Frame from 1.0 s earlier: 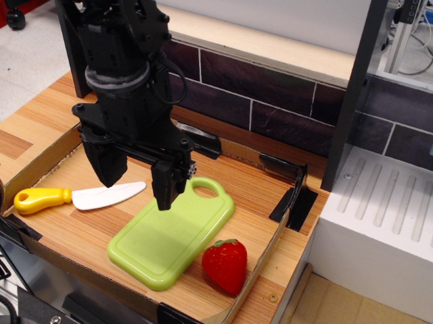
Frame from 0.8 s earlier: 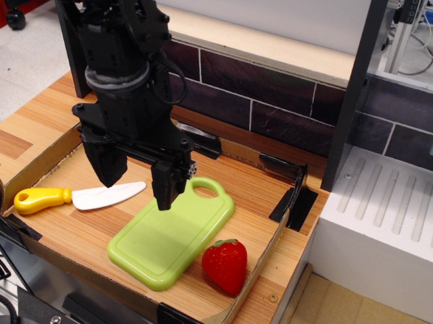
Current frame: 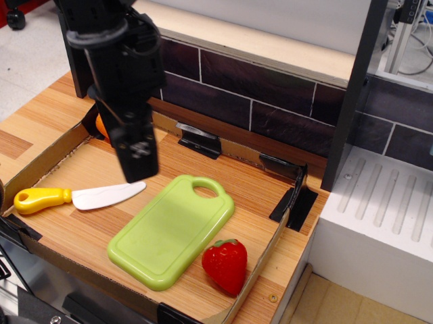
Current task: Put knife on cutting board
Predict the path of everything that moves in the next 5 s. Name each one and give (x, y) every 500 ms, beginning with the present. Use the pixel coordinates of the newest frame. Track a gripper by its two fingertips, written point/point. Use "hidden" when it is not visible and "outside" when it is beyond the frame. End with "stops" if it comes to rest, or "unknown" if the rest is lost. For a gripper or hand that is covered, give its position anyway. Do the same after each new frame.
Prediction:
toy knife with yellow handle: (78, 198) (78, 198) (78, 198) (78, 198) (78, 198) (80, 199) (96, 175) (144, 188) (160, 215) stops
black robot gripper: (133, 144)/(141, 180) (91, 151)/(85, 189) (60, 161)/(50, 200) (56, 171)/(46, 210) (55, 184)/(45, 221) (53, 192)/(49, 210) (68, 177)/(66, 190) (115, 202)/(123, 213) (133, 234)/(143, 244) (129, 231)/(146, 247) (108, 189)/(144, 221)

